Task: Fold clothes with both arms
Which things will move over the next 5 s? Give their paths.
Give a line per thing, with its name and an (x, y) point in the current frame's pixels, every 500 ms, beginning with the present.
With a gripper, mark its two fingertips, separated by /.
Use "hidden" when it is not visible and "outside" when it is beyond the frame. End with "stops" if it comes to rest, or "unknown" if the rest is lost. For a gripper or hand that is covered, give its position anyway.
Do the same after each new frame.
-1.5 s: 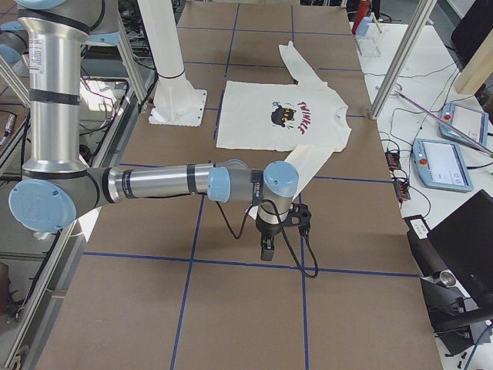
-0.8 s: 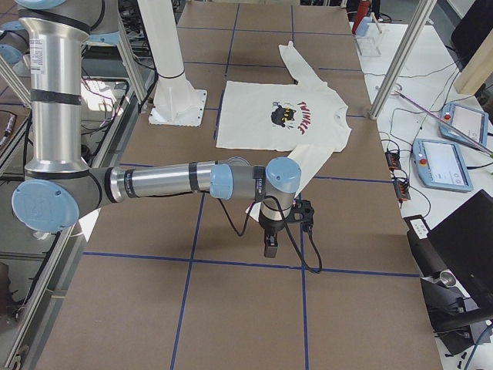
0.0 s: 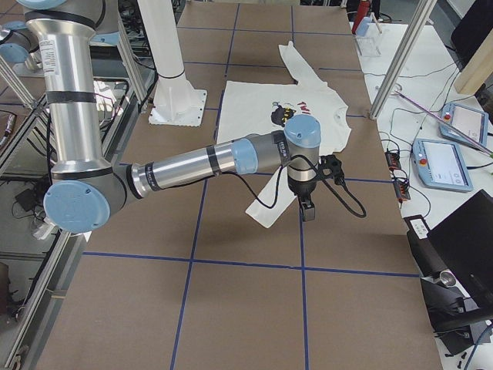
robot's right gripper: (296, 193)/(305, 217) (279, 189)/(284, 212) (271, 208)/(273, 226) (267, 219)/(268, 235) (266, 220)/(267, 234) (269, 221)/(269, 227) (271, 214)/(271, 215) (277, 176)/(277, 177) (302, 120)/(302, 120) (318, 79)/(318, 79) (312, 78)/(312, 78)

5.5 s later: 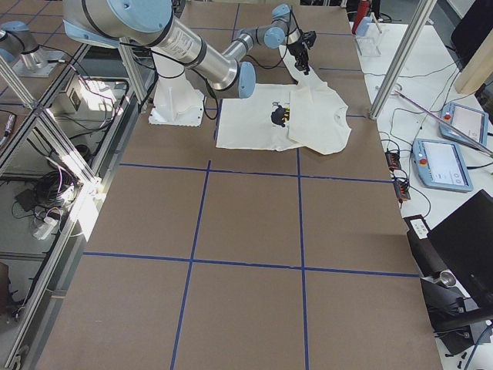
robot's left gripper: outside outside (302, 14)/(294, 20) (293, 30)/(284, 37) (296, 36)/(288, 42) (299, 35)/(294, 39) (297, 36)/(291, 40) stops
robot's right gripper: (307, 73)/(307, 74) (313, 64)/(309, 73) (325, 83)/(323, 95) (324, 113)/(326, 128) (320, 121)/(324, 138) (320, 121)/(324, 138) (320, 122)/(323, 139) stops

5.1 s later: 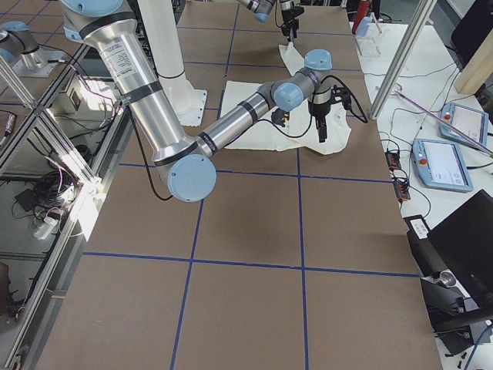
robot's left gripper: (294, 39)/(288, 43) (293, 41)/(288, 44) (290, 44)/(290, 44) (293, 43)/(293, 43) (301, 39)/(301, 39) (299, 58)/(298, 58) (294, 94)/(294, 94) (297, 111)/(297, 112) (296, 115)/(297, 121) (289, 106)/(288, 116) (274, 87)/(270, 94)
robot's right gripper: (318, 125)/(322, 142) (318, 126)/(322, 142) (318, 127)/(321, 143) (318, 127)/(321, 143) (318, 131)/(322, 148) (323, 148)/(330, 166) (325, 160)/(332, 180) (324, 161)/(332, 181) (325, 161)/(332, 181) (320, 154)/(326, 174) (292, 130)/(293, 149)

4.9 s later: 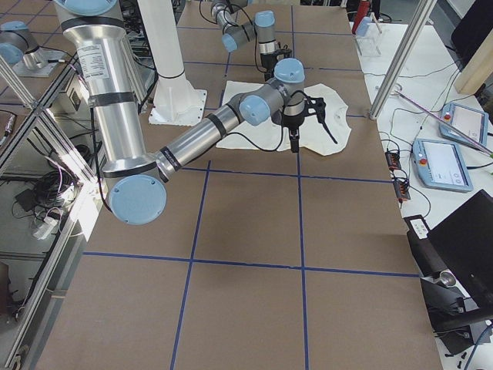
robot's left gripper: (276, 89)/(272, 96) (270, 78)/(265, 84) (260, 72)/(256, 79) (246, 77)/(243, 83) (238, 79)/(236, 84) (231, 79)/(229, 83) (227, 80)/(226, 84) stops
robot's right gripper: (296, 134)/(298, 153) (264, 115)/(260, 132) (234, 114)/(228, 130) stops

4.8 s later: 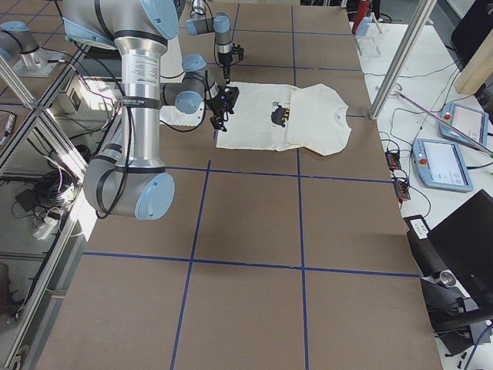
robot's left gripper: (228, 82)/(228, 85) (228, 83)/(228, 83) (232, 81)/(232, 81) (235, 79)/(235, 79) (236, 79)/(236, 79) (237, 79)/(237, 79) (237, 79)/(237, 79) (237, 79)/(237, 79) (237, 79)/(237, 79) (237, 79)/(237, 79) (235, 73)/(235, 73)
robot's right gripper: (232, 115)/(226, 131) (232, 115)/(226, 131) (232, 116)/(226, 132) (233, 120)/(227, 136) (237, 129)/(231, 142) (230, 136)/(225, 147) (224, 140)/(221, 148) (221, 141)/(218, 148) (219, 143)/(217, 149) (218, 146)/(218, 146) (216, 136)/(216, 136)

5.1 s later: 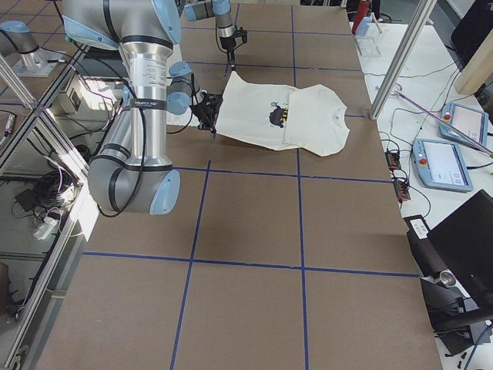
robot's left gripper: (234, 70)/(234, 70) (219, 43)/(219, 43) (234, 44)/(234, 44) (276, 47)/(276, 47) (301, 67)/(301, 67) (311, 81)/(311, 81) (310, 80)/(310, 82) (289, 69)/(285, 76) (267, 81)/(264, 86) (264, 83)/(262, 87) (263, 83)/(261, 87)
robot's right gripper: (214, 132)/(214, 132) (203, 104)/(203, 104) (222, 96)/(222, 96) (267, 106)/(267, 106) (296, 129)/(296, 129) (304, 147)/(304, 147) (306, 150)/(305, 150) (307, 139)/(305, 147) stops

